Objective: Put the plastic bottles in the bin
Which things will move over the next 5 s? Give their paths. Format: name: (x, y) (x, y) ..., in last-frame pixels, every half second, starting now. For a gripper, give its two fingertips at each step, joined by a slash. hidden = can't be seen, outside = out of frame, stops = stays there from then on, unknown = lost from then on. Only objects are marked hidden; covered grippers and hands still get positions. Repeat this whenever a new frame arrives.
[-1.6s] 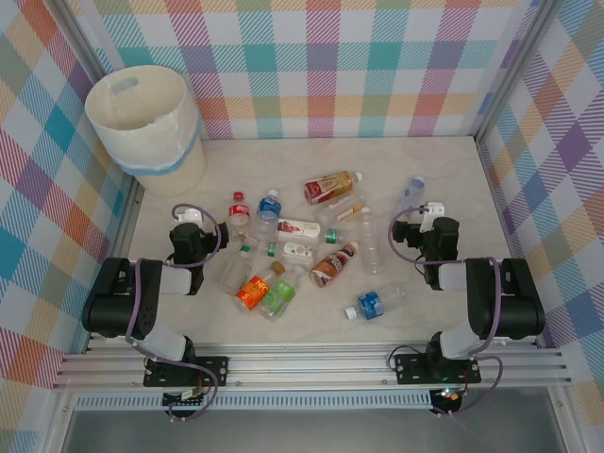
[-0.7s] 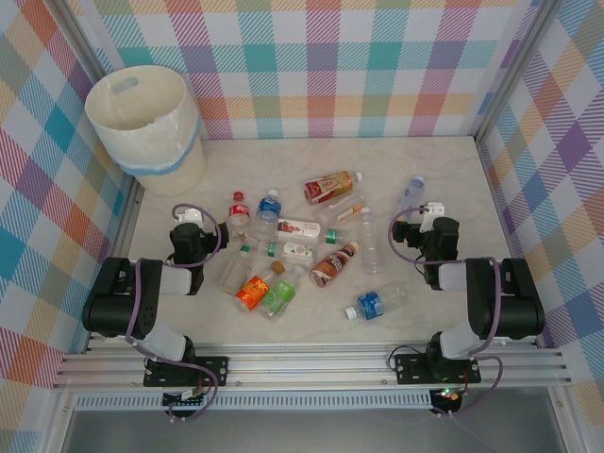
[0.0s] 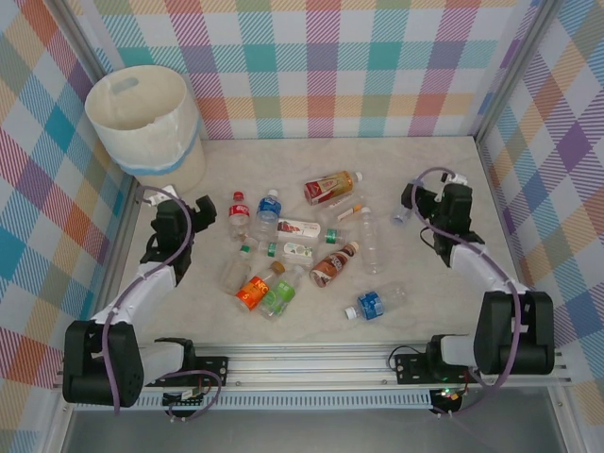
clear bottle with pale blue cap: (409, 202) hidden hidden hidden (309, 200) (309, 200) (295, 192) (236, 146) (170, 87) (157, 79) hidden
robot's left gripper: (172, 215)/(202, 201) (187, 236)/(214, 218) (204, 235)/(230, 218) (275, 206)/(294, 197) (307, 194)/(326, 185) (314, 189)/(324, 183) (305, 185)/(316, 179) (230, 130)/(247, 126) (134, 53)/(156, 47) (137, 78)/(158, 75) (159, 102)/(177, 94)
robot's right gripper: (412, 189)/(441, 200) (392, 203)/(418, 218) (398, 211)/(411, 218) (360, 203)/(373, 203) (324, 224)/(334, 219) (313, 227)/(326, 220) (338, 218)/(367, 214) (383, 248)/(413, 263) stops

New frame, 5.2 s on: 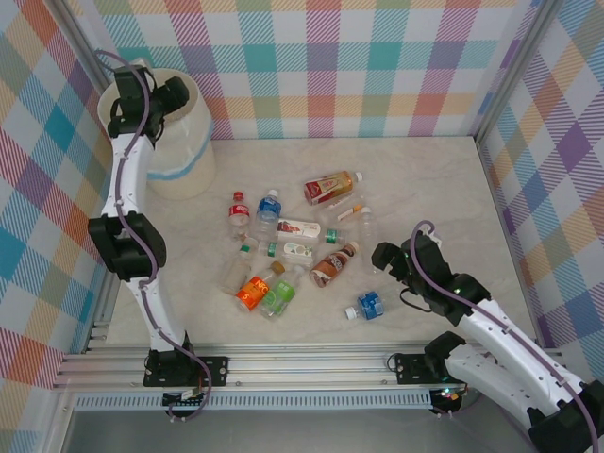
blue-label water bottle: (377, 302) (377, 302) (377, 302) (377, 302) (377, 302) (377, 302) (373, 297) (359, 282) (331, 243) (320, 239) (318, 234)
robot's left gripper: (155, 99)/(177, 87) (153, 95)/(180, 76) (178, 82)/(204, 66) (216, 134)/(235, 118) (271, 190)/(291, 183) (288, 220)/(308, 217) (287, 216)/(308, 215) (294, 221)/(313, 225) (315, 239)/(330, 255) (321, 240)/(334, 250) (324, 240)/(334, 248)
robot's right gripper: (380, 252)/(410, 267) (388, 265)/(416, 286) (392, 284)/(412, 314) (387, 279)/(401, 311) (387, 282)/(399, 311) (388, 284)/(398, 308) (385, 280)/(395, 296) (359, 257)/(371, 267) (331, 217)/(342, 224) (317, 214)/(329, 219) (316, 212)/(331, 217)

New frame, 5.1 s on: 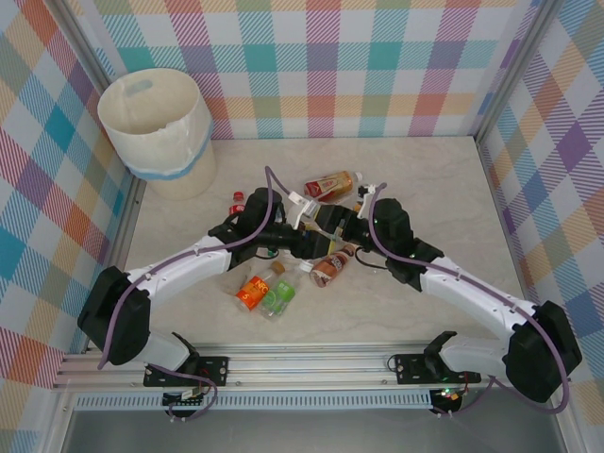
blue-label water bottle: (318, 233) (304, 227) (263, 189) (219, 134) (181, 100) (160, 87) hidden hidden hidden hidden hidden
robot's left gripper: (323, 238)/(334, 245) (301, 229)/(317, 233) (256, 201)/(276, 201) (212, 132)/(234, 128) (153, 95)/(177, 90) (147, 89)/(170, 87) (143, 104)/(166, 101) (141, 105)/(172, 100) (149, 96)/(184, 87) (164, 95)/(193, 81) (187, 101)/(212, 84)
robot's right gripper: (316, 212)/(333, 218) (328, 205)/(354, 213) (361, 232)/(388, 249) (368, 232)/(392, 250) (372, 232)/(396, 251) (372, 233)/(395, 252) (371, 235)/(394, 254) (368, 243)/(393, 261) (362, 250)/(393, 260) (362, 259)/(390, 262) (363, 259)/(387, 260)

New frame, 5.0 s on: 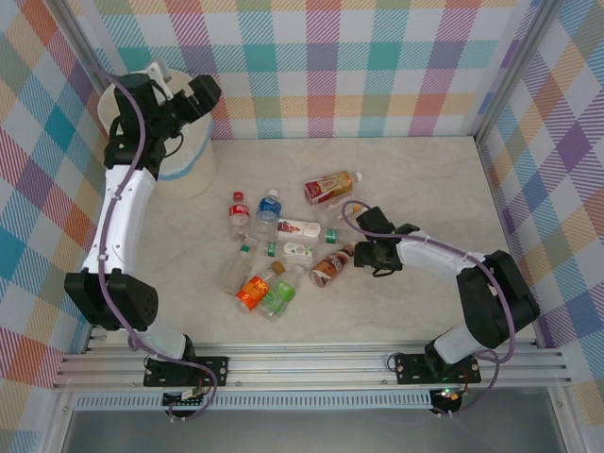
clear bottle with white cap: (370, 243) (373, 238) (352, 230) (331, 223) (316, 218) (309, 217) (302, 217) (295, 215) (286, 210) (265, 176) (208, 129)
robot's left gripper: (187, 102)/(213, 84) (242, 150)/(264, 138) (271, 170)/(292, 162) (279, 181)/(299, 173) (289, 190)/(308, 182) (287, 186)/(300, 181) (289, 185)/(296, 183) (287, 183)/(294, 181) (272, 173)/(279, 169) (237, 127)/(246, 125) (177, 85)/(189, 84)
robot's right gripper: (363, 259)/(387, 260) (366, 258)/(386, 259) (366, 246)/(386, 247) (335, 246)/(353, 241) (308, 247)/(324, 239) (301, 247)/(316, 240) (300, 251)/(315, 243) (298, 245)/(322, 232) (315, 231)/(345, 224) (331, 228)/(363, 228) (331, 230)/(364, 231)

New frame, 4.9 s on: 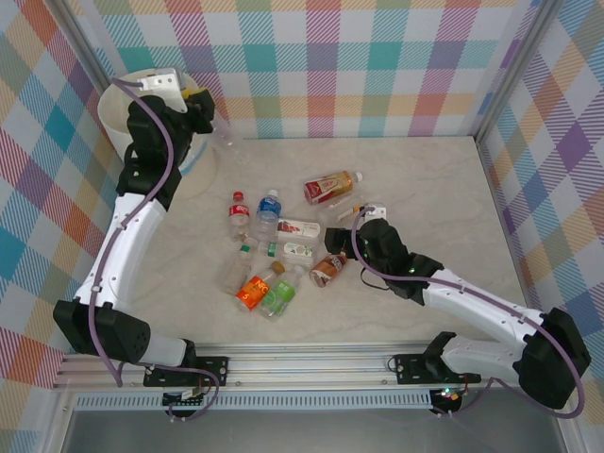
clear bottle with white cap: (219, 132) (162, 115) (147, 102) (147, 108) (147, 113) hidden hidden hidden hidden hidden hidden
robot's left gripper: (191, 92)/(203, 90) (128, 69)/(142, 67) (117, 59)/(131, 57) (112, 71)/(124, 69) (134, 91)/(151, 85) (150, 90)/(182, 76) (185, 106)/(218, 92) (215, 175)/(249, 166) (222, 211)/(253, 203) (231, 223)/(251, 218) (235, 217)/(251, 214)

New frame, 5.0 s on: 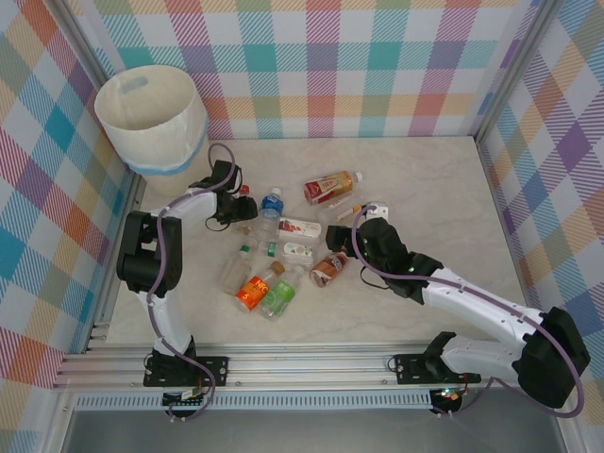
red-label cola bottle: (243, 210) (239, 185) (226, 144) (178, 99) (140, 81) (129, 89) hidden hidden hidden hidden hidden
robot's left gripper: (235, 217)/(251, 213) (231, 200)/(246, 197) (219, 156)/(233, 152) (176, 100)/(193, 95) (126, 98)/(142, 90) (123, 100)/(140, 93) (118, 101)/(145, 89) (150, 108)/(178, 91) (172, 108)/(201, 91) (197, 151)/(223, 133) (218, 194)/(241, 176)
robot's right gripper: (333, 228)/(366, 230) (332, 228)/(364, 230) (332, 226)/(364, 231) (336, 228)/(367, 233) (335, 228)/(367, 233) (336, 229)/(367, 234) (337, 229)/(369, 234) (338, 238)/(368, 252) (321, 259)/(346, 280) (318, 264)/(338, 285) (320, 266)/(336, 283)

